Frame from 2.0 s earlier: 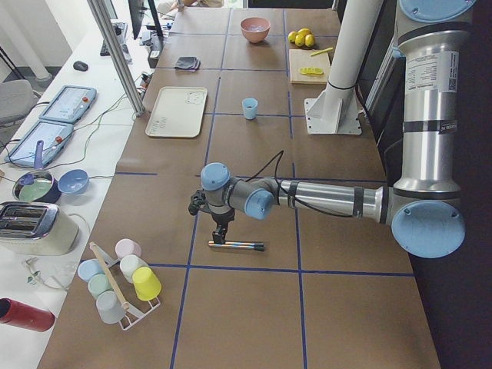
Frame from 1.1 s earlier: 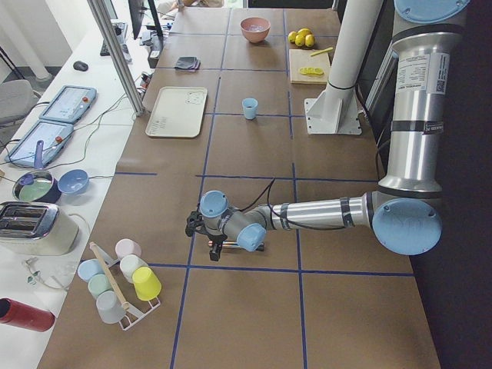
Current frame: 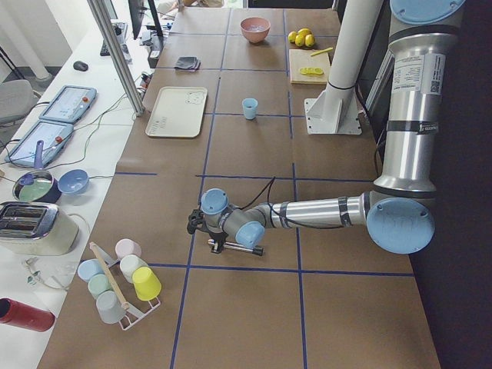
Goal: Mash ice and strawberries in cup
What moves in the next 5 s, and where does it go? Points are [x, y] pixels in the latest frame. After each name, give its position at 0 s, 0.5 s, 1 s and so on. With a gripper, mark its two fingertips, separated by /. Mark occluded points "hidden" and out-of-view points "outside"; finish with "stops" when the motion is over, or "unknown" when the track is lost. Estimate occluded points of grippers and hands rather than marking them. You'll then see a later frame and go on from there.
steel muddler with black tip: [235, 247] [219, 207] [204, 167] [205, 135] [213, 106] [235, 88] [247, 80] [244, 87] [244, 81] [243, 75] [243, 70]
robot's left gripper: [222, 249]/[224, 242] [211, 221]/[214, 215] [188, 162]/[193, 157] [190, 116]/[196, 112] [209, 85]/[215, 83] [235, 71]/[240, 69] [243, 68]/[248, 67] [240, 75]/[245, 74] [239, 81]/[244, 80] [238, 74]/[243, 72] [237, 60]/[242, 58]

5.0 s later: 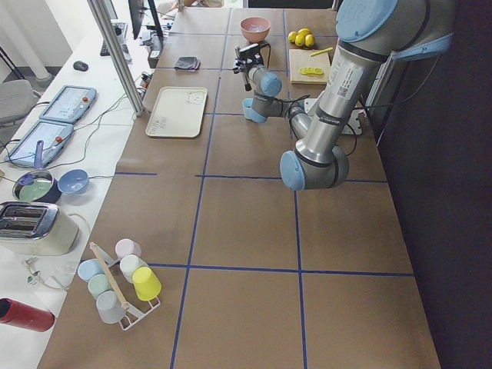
steel muddler with black tip: [243, 69] [246, 77] [242, 116] [236, 160] [230, 203] [231, 223] [233, 237] [234, 248] stops
robot's left gripper: [237, 59]/[242, 57] [239, 67]/[243, 65] [230, 102]/[234, 99] [216, 152]/[219, 149] [213, 205]/[216, 201] [219, 236]/[221, 231] [220, 250]/[222, 243] [214, 250]/[219, 231] [197, 246]/[205, 222] [215, 257]/[221, 229] [219, 263]/[225, 235]

